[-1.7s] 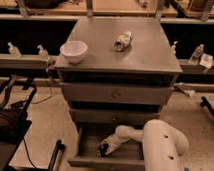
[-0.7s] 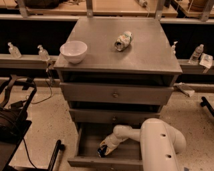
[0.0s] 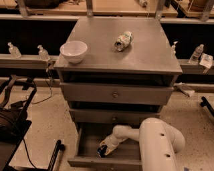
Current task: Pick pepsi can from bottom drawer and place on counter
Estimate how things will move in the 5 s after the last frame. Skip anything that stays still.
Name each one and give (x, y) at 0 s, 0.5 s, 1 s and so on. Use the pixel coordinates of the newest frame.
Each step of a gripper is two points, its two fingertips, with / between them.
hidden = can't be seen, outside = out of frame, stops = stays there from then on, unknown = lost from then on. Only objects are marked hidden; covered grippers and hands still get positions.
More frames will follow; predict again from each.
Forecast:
blue pepsi can: (103, 151) (103, 151) (103, 151) (103, 151) (104, 151) (106, 151) (106, 148) (112, 146) (115, 144) (117, 139) (122, 132)
white robot gripper with tan fingers: (100, 146)/(105, 155) (99, 142)/(109, 157) (99, 142)/(110, 158) (100, 144)/(109, 157) (102, 146)/(108, 157) (104, 146)/(109, 157) (104, 142)/(109, 154) (110, 140)/(114, 152) (113, 138)/(117, 150) (116, 133)/(118, 146) (121, 127)/(122, 140)

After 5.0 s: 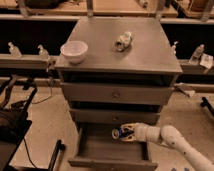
blue pepsi can: (122, 132) (122, 124) (123, 120) (127, 113) (132, 101) (138, 93) (145, 93) (147, 84) (148, 76) (150, 69) (152, 66)
white robot gripper with tan fingers: (121, 127)/(122, 140) (122, 118)/(123, 132) (123, 113)/(124, 127) (127, 106)/(127, 120) (134, 93)/(133, 109) (140, 85)/(138, 102) (147, 85)/(144, 103) (149, 76)/(145, 94) (151, 68)/(146, 86) (153, 61)/(147, 79) (155, 58)/(148, 77)

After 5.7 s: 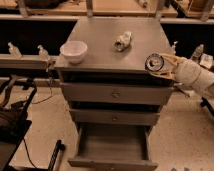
blue pepsi can: (154, 63) (155, 56) (155, 51) (156, 48) (159, 48) (162, 49) (164, 49) (165, 50) (165, 52) (165, 51) (157, 50)
white robot gripper with tan fingers: (157, 54)/(150, 73) (160, 47)/(151, 67) (160, 43)/(151, 62) (161, 41)/(151, 58) (164, 42)/(154, 56) (166, 44)/(157, 56) (168, 45)/(159, 56) (169, 46)/(160, 56) (168, 48)/(160, 58) (169, 45)/(159, 56) (175, 43)/(157, 60)

